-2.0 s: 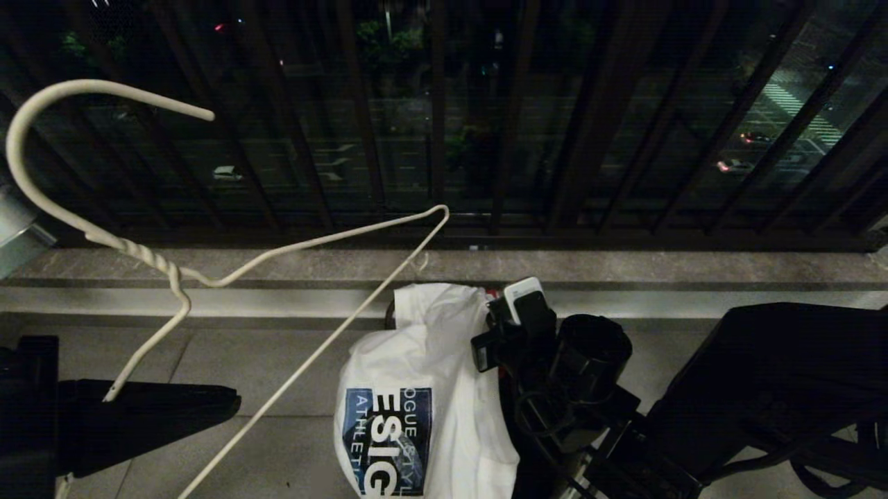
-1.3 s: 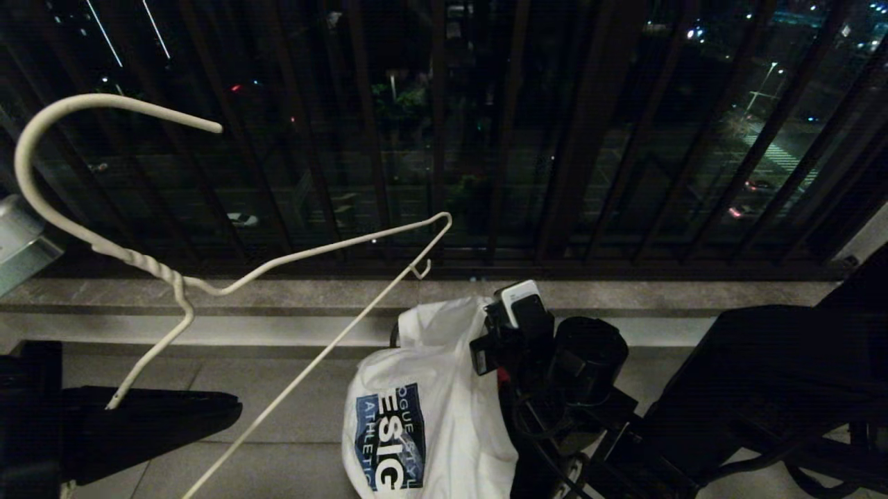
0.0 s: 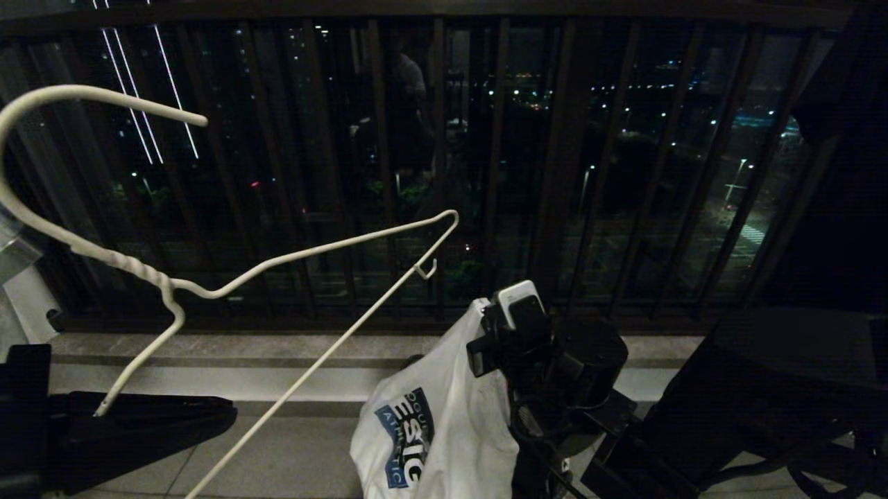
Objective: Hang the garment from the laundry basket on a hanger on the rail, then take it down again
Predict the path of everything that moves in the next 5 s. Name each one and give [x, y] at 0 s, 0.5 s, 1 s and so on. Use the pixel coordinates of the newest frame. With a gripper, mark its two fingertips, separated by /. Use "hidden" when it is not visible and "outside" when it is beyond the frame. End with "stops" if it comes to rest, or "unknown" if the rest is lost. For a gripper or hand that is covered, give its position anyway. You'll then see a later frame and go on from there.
white wire hanger: [201, 320] [201, 323] [167, 310] [174, 322] [203, 332] [225, 327] [259, 314] [274, 304] [269, 299] [265, 292] [261, 286]
white T-shirt with blue print: [436, 426] [437, 427] [442, 414] [451, 405] [454, 400] [448, 396] [442, 396] [440, 398] [443, 394] [447, 389] [451, 388]
robot's left gripper: [235, 400]/[238, 406] [232, 403]/[236, 409] [195, 368]/[199, 373] [180, 398]/[184, 404] [213, 432]/[216, 439] [224, 434]/[227, 440] [269, 409]/[273, 414] [280, 387]/[284, 390] [272, 380]/[277, 383] [267, 369]/[272, 372] [263, 356]/[268, 358]
robot's right gripper: [478, 302]/[479, 301] [481, 303]/[482, 302] [478, 278]/[480, 277] [488, 228]/[489, 228] [491, 205]/[493, 204] [474, 202]/[476, 202] [465, 209]/[466, 208] [460, 213]/[461, 213] [472, 206]/[474, 206] [477, 199]/[478, 199] [482, 198]/[483, 198]

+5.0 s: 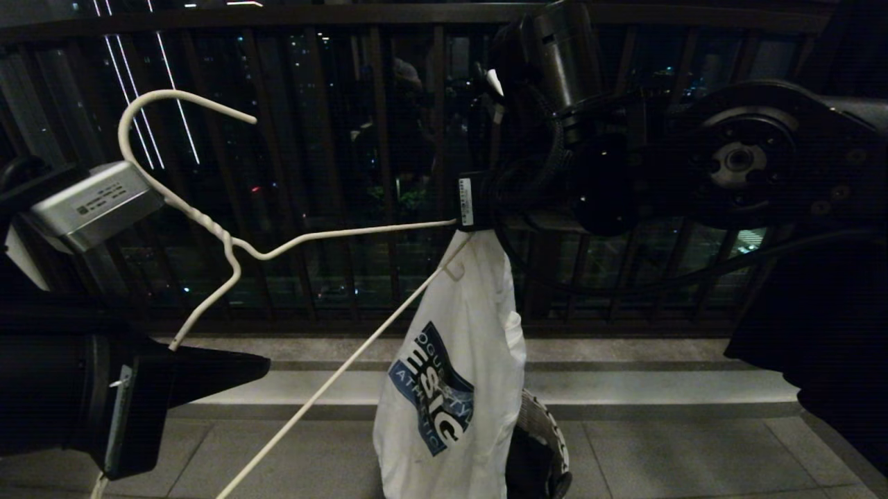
white wire hanger: [261, 286] [245, 279] [240, 277] [239, 277] [239, 277] [202, 268] [191, 288] [227, 305] [279, 303] [330, 293] [346, 291]
white T-shirt with blue print: [451, 388] [458, 385] [466, 379] [474, 371] [481, 363] [495, 316] [499, 355] [493, 372] [488, 371] stops
robot's left gripper: [263, 356]/[268, 358] [252, 346]/[258, 348] [250, 344]/[256, 346] [248, 353]/[254, 355] [244, 353]/[249, 355] [224, 350]/[229, 353] [206, 379]/[210, 383] [231, 391]/[236, 395] [289, 388]/[294, 391] [341, 379]/[347, 381] [356, 358]/[363, 359]
robot's right gripper: [482, 198]/[483, 198] [495, 196]/[497, 196] [486, 202]/[487, 202] [498, 185]/[500, 185] [532, 158]/[533, 158] [535, 50]/[536, 50] [519, 152]/[520, 152] [510, 182]/[511, 181] [497, 179]/[498, 179] [488, 179]/[489, 179] [484, 182]/[485, 182]

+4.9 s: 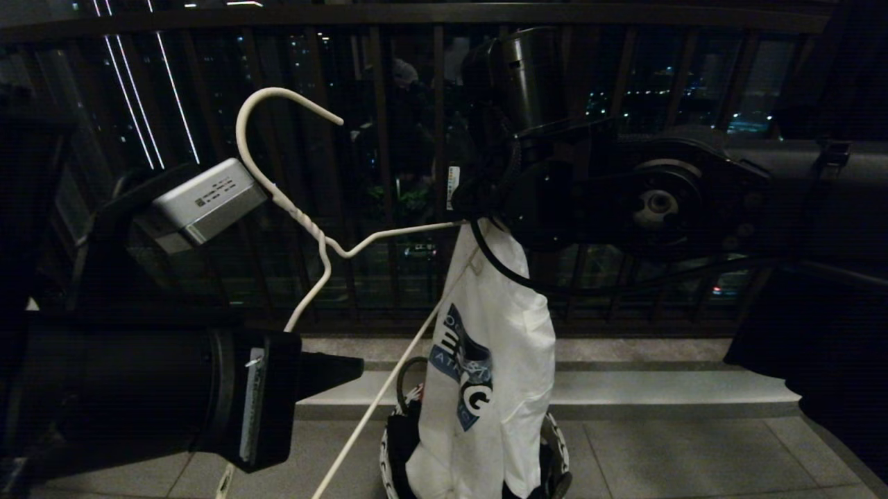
white T-shirt with blue print: [484, 371] [484, 372] [485, 368] [488, 371] [482, 382] [480, 384] [459, 378] [444, 377] [436, 374] stops
robot's left gripper: [355, 359]/[362, 360] [346, 344]/[352, 345] [339, 340]/[346, 341] [345, 349]/[352, 350] [350, 334]/[356, 334] [352, 332]/[359, 332] [368, 321]/[374, 320] [371, 301]/[377, 301] [375, 287]/[382, 287] [372, 273]/[378, 273] [376, 278]/[382, 279]
robot's right gripper: [484, 181]/[486, 181] [486, 187]/[488, 187] [504, 179]/[506, 179] [495, 184]/[497, 184] [477, 201]/[478, 201] [466, 203]/[467, 202] [431, 197]/[433, 197] [410, 188]/[412, 188] [382, 158]/[384, 158] [384, 150]/[386, 150] [360, 160]/[362, 160]

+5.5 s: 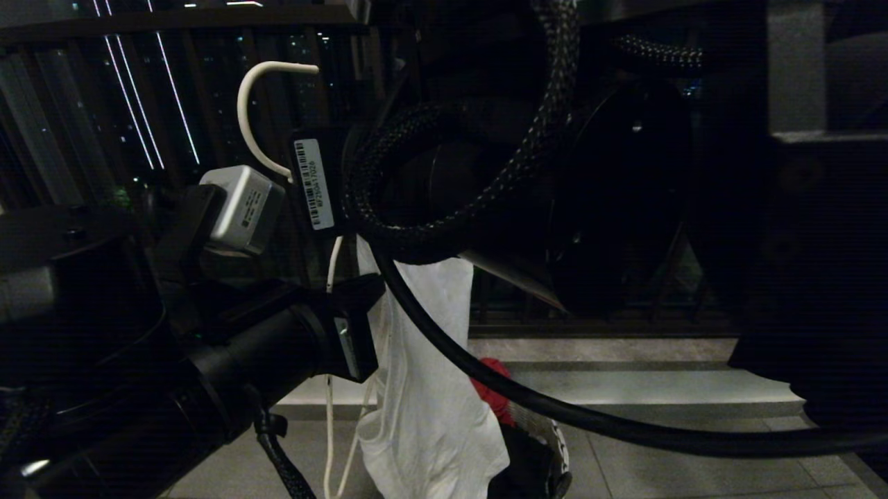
white wire hanger: [358, 277] [359, 278] [357, 269] [347, 262] [348, 260] [346, 264] [342, 272] [338, 295] [330, 318] [327, 342] [329, 363]
white T-shirt with blue print: [429, 377] [431, 377] [430, 377] [426, 373] [415, 368] [404, 349] [407, 337] [412, 342] [415, 358] [420, 379] [422, 398]
robot's left gripper: [379, 274]/[385, 274] [383, 271]/[389, 272] [385, 261]/[391, 261] [374, 248]/[380, 248] [369, 246]/[375, 246] [366, 241]/[372, 241] [371, 250]/[377, 251] [387, 325]/[392, 327] [376, 342]/[380, 346] [367, 377]/[371, 382] [369, 410]/[372, 416]
robot's right gripper: [344, 159]/[347, 158] [332, 157]/[335, 157] [324, 162]/[333, 161] [292, 165]/[379, 150] [311, 154]/[430, 137] [380, 135]/[475, 125] [512, 132]/[514, 131] [552, 147]/[554, 146] [491, 210]/[535, 151] [465, 253]/[519, 152] [448, 297]/[500, 172]

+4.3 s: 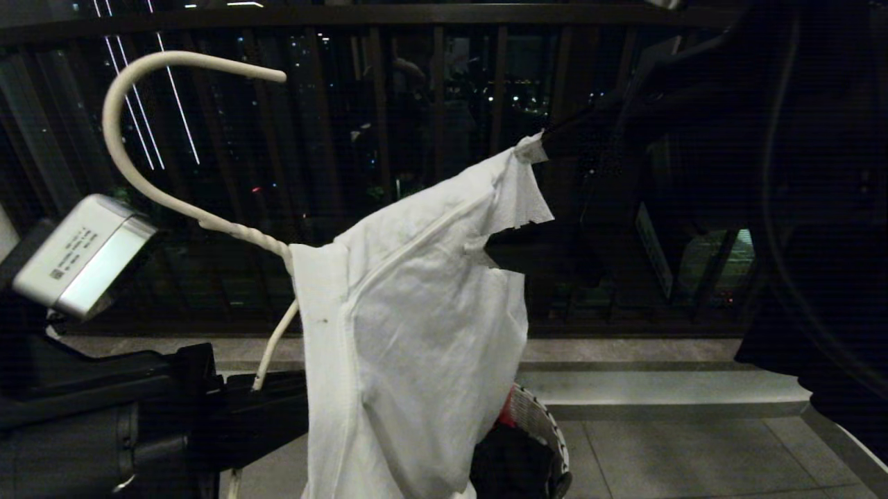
white wire hanger: [326, 335] [328, 356] [329, 377] [318, 401] [295, 424] [296, 431] [303, 431] [307, 420] [329, 371] [356, 313] [394, 262]
white T-shirt with blue print: [419, 373] [421, 392] [422, 412] [416, 432] [407, 447] [420, 453] [444, 457] [482, 457] [511, 450] [538, 435] [554, 406]
robot's left gripper: [367, 370]/[371, 374] [369, 398]/[373, 403] [365, 427]/[368, 433] [357, 448]/[360, 456] [337, 476]/[339, 487] [330, 477]/[332, 488] [323, 463]/[324, 474] [318, 439]/[322, 476] [294, 392]/outside [218, 294]/[221, 385] [187, 215]/[192, 213]
robot's right gripper: [468, 243]/[520, 151] [454, 285]/[507, 167] [438, 320]/[487, 189] [416, 349]/[460, 217] [430, 406]/[462, 257] [435, 378]/[455, 280] [443, 340]/[447, 319] [453, 341]/[457, 319] [476, 340]/[478, 327] [499, 333]/[500, 322] [516, 303]/[518, 294]

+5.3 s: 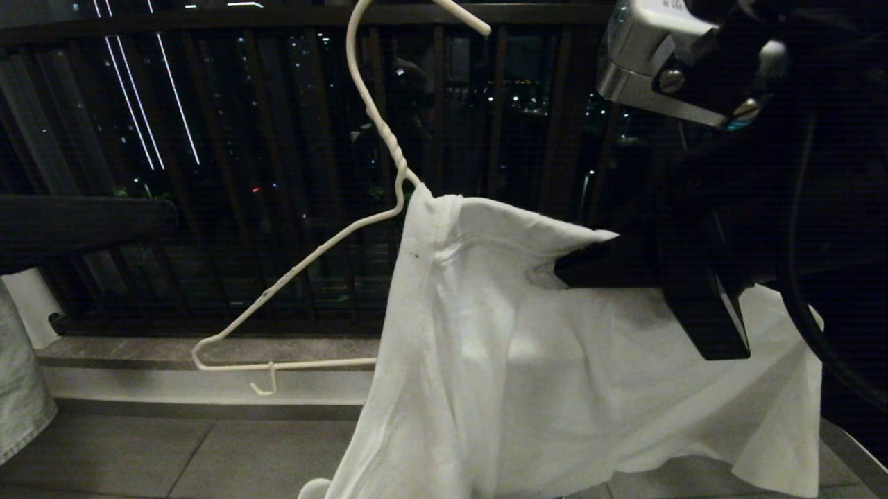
white wire hanger: [413, 236] [445, 190] [456, 180] [474, 170] [491, 160] [495, 157] [498, 170] [501, 166] [501, 149] [499, 136] [499, 129]
white T-shirt with blue print: [562, 391] [566, 360] [571, 353] [586, 345] [599, 339] [603, 337] [607, 343] [610, 341] [607, 332] [608, 322] [610, 316]
robot's left gripper: [177, 214]/[180, 207] [268, 365]/[270, 365] [351, 384]/[365, 382] [343, 375]/[405, 357] [320, 360]/[399, 334] [321, 360]/[402, 330] [326, 372]/[408, 344] [336, 384]/[420, 359] [330, 370]/[416, 339] [348, 355]/[426, 320] [351, 364]/[428, 331]
robot's right gripper: [533, 270]/[534, 262] [551, 231]/[553, 224] [556, 224]/[559, 218] [573, 212]/[575, 207] [591, 207]/[593, 201] [594, 204]/[596, 198] [593, 208]/[595, 202] [592, 199]/[594, 193] [588, 186]/[591, 181] [586, 179]/[589, 174] [589, 163]/[592, 158]

